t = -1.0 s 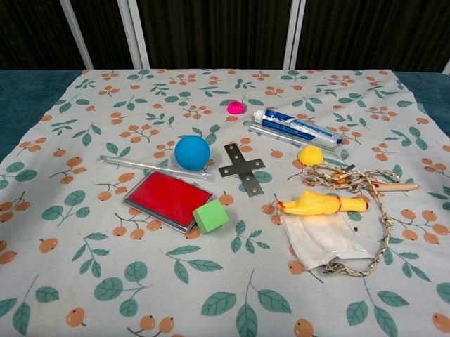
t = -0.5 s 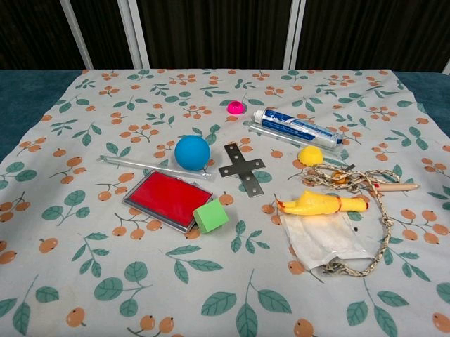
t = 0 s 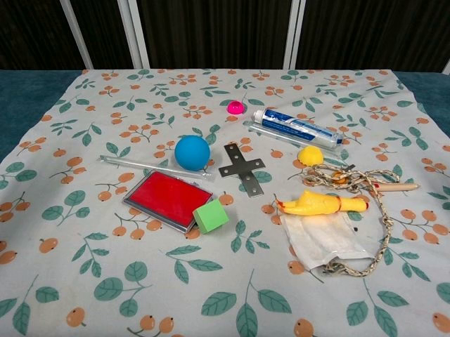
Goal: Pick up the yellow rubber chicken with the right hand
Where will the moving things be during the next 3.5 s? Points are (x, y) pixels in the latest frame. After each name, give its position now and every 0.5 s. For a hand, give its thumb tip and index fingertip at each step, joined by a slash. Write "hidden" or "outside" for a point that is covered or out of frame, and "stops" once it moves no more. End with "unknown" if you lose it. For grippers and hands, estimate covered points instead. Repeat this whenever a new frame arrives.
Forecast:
yellow rubber chicken: (321, 204) (321, 204) (321, 204) (321, 204) (317, 206) (314, 198) (321, 164) (382, 81)
white sealed packet: (323, 237) (323, 237) (323, 237) (323, 237) (323, 242) (325, 248) stops
right robot hand: outside outside (369, 220)/(338, 171) (340, 226)/(315, 184) (318, 219)/(304, 192) (314, 194)/(306, 187) (326, 156)/(314, 150) (384, 70)/(373, 61)

